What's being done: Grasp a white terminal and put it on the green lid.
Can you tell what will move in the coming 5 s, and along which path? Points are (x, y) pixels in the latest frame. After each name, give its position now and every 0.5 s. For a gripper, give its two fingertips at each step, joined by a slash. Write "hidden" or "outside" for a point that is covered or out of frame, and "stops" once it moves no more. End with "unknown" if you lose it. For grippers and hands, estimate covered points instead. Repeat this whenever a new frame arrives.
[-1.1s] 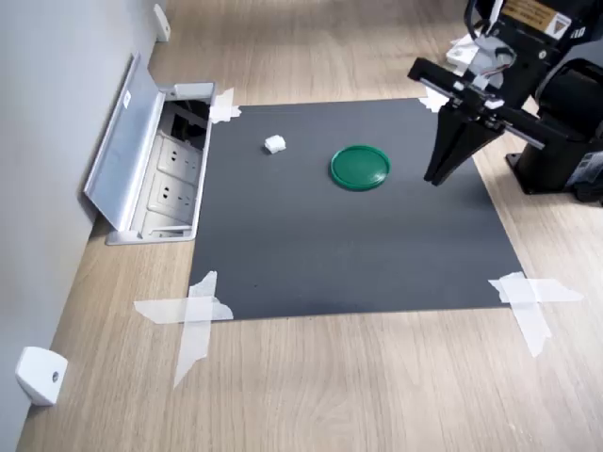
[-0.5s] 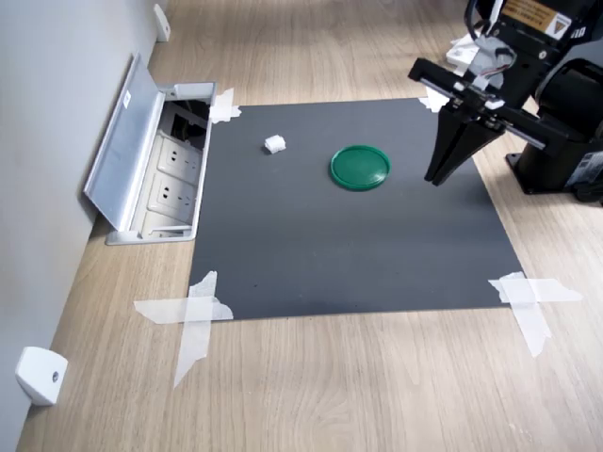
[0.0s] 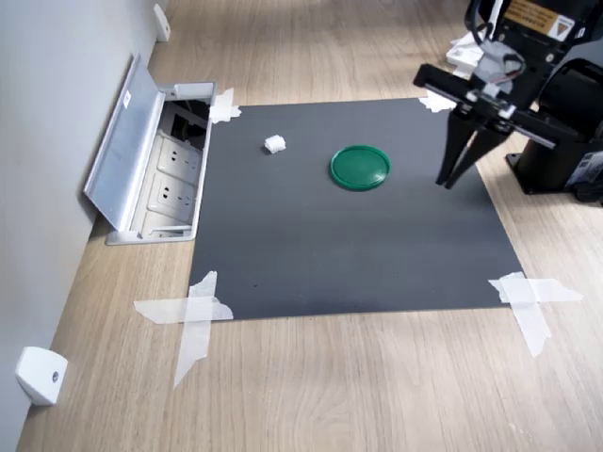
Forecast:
white terminal block: (275, 144) (275, 144) (275, 144) (275, 144) (275, 144) (275, 144) (275, 144) (275, 144) (275, 144) (275, 144) (258, 104)
black robot gripper: (439, 183)/(448, 187) (424, 165)/(472, 184) (367, 93)/(407, 119) (340, 41)/(367, 66) (281, 32)/(304, 54) (253, 83)/(274, 102) (265, 113)/(285, 131) (267, 123)/(285, 141) (269, 134)/(287, 151) (271, 140)/(285, 151) (255, 100)/(270, 112)

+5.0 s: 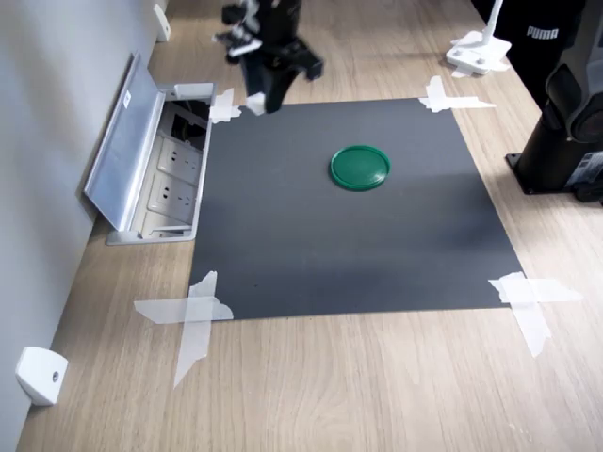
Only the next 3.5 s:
white terminal block: (258, 104) (357, 107) (359, 124) (361, 141) (363, 157) stops
black robot gripper: (255, 100)/(270, 112) (351, 105)/(370, 115) (351, 121)/(373, 132) (351, 137)/(375, 149) (351, 153)/(378, 166) (315, 86)/(337, 100) (328, 18)/(335, 25) (384, 8)/(388, 12)

